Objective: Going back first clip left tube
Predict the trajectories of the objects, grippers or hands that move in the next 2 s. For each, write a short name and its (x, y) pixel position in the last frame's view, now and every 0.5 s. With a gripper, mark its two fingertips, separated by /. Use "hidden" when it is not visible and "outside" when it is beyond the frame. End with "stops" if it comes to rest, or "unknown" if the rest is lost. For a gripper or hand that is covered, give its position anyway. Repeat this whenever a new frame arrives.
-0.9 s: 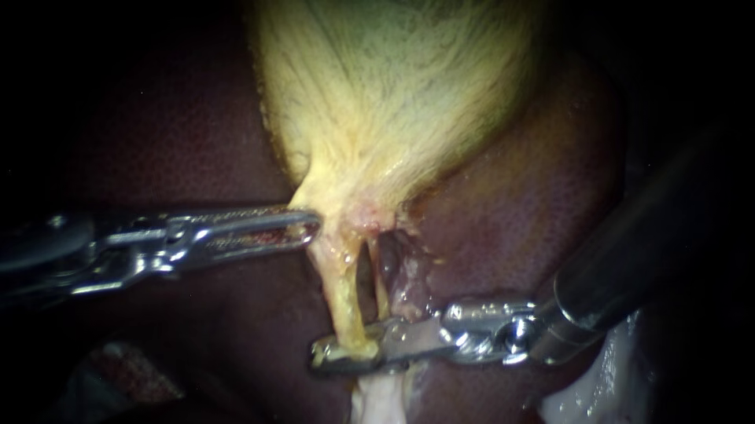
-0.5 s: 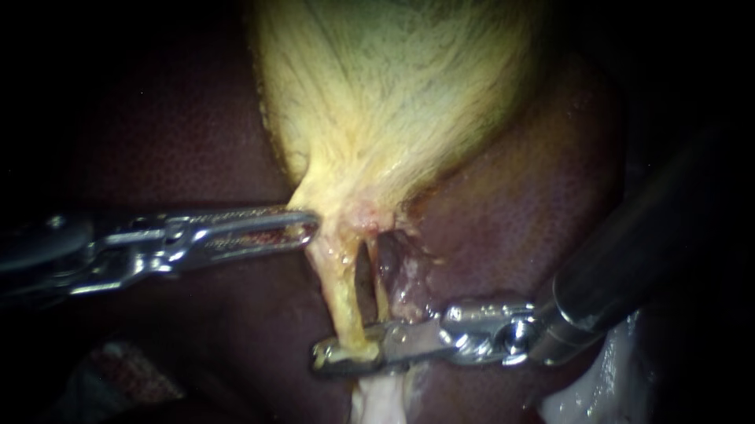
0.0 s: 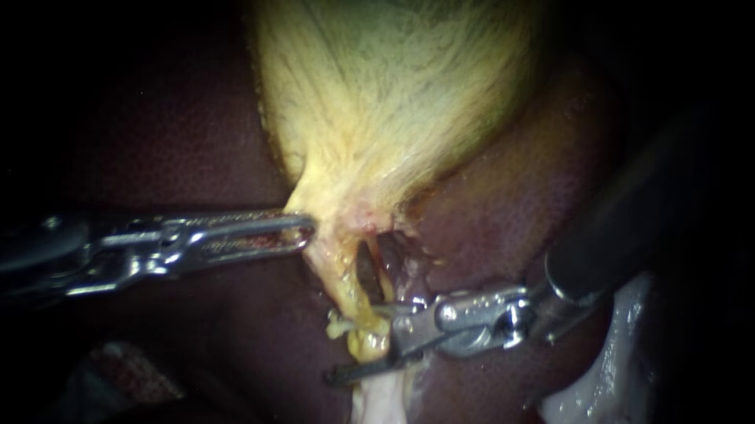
left gripper: (315, 223)/(310, 237) (313, 225)/(308, 239) (312, 222)/(307, 236) (313, 219)/(309, 233) (348, 212)/(343, 226)
right gripper: (349, 310)/(326, 378) (366, 289)/(359, 359) (415, 262)/(414, 341) (448, 242)/(449, 322) (452, 239)/(454, 319)

